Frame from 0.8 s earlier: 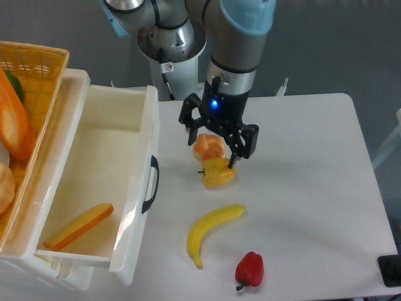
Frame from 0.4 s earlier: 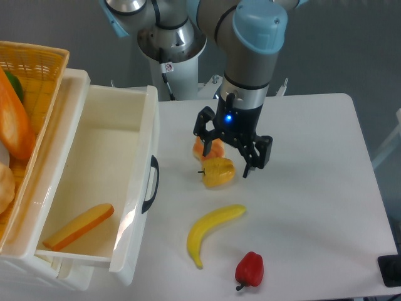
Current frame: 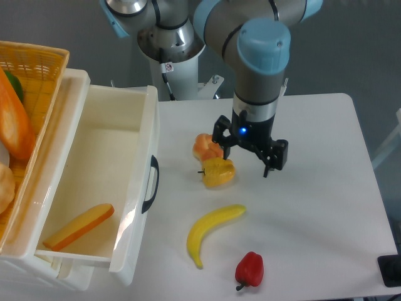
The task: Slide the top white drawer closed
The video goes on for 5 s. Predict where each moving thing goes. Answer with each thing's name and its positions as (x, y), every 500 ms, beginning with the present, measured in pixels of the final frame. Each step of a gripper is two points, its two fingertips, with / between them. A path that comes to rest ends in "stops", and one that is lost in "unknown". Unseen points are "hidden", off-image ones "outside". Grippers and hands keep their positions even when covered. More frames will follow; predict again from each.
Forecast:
white drawer with black handle: (100, 181) (100, 181) (100, 181) (100, 181) (100, 181) (100, 181) (98, 180) (93, 180) (80, 179) (65, 179) (54, 178)
long orange bread slice: (79, 227) (79, 227) (79, 227) (79, 227) (79, 227) (79, 227) (77, 227) (72, 227) (59, 225) (43, 224) (32, 224)
gripper: (265, 174)/(228, 157) (283, 174)/(245, 164) (274, 181)/(237, 176) (243, 192)/(207, 188) (222, 198)/(187, 194) (208, 199)/(173, 194) (201, 199)/(166, 194) (198, 200)/(162, 194) (185, 201)/(149, 194) (171, 202)/(135, 193) (161, 203)/(125, 192)

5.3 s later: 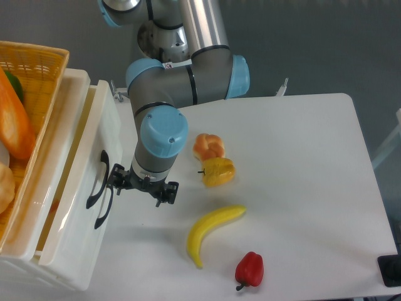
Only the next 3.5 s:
gripper: (156, 202)/(120, 192) (152, 202)/(116, 190) (150, 202)/(114, 190) (150, 201)/(114, 190) (155, 202)/(119, 191) (211, 199)/(174, 186) (283, 166)/(249, 147) (318, 138)/(286, 118)

